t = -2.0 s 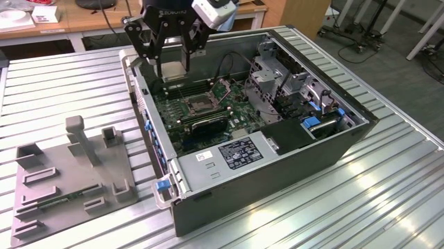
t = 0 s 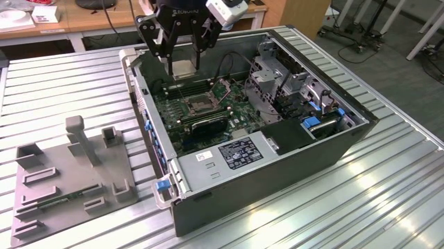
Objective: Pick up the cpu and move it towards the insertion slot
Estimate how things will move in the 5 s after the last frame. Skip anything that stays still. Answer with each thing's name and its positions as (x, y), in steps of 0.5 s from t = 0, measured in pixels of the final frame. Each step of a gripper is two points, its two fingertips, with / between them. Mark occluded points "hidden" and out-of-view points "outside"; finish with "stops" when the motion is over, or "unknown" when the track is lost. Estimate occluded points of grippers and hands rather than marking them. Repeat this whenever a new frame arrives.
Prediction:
silver square CPU: (184, 68) (184, 68) (185, 68) (189, 67) (195, 66) (200, 66) (205, 65) (207, 65) stops
black two-finger gripper: (171, 75)/(198, 68) (172, 74)/(198, 68) (173, 74)/(199, 68) (177, 73)/(203, 67) (183, 72)/(208, 66) (189, 71)/(213, 66) (194, 71)/(219, 65) (195, 70)/(220, 65) stops

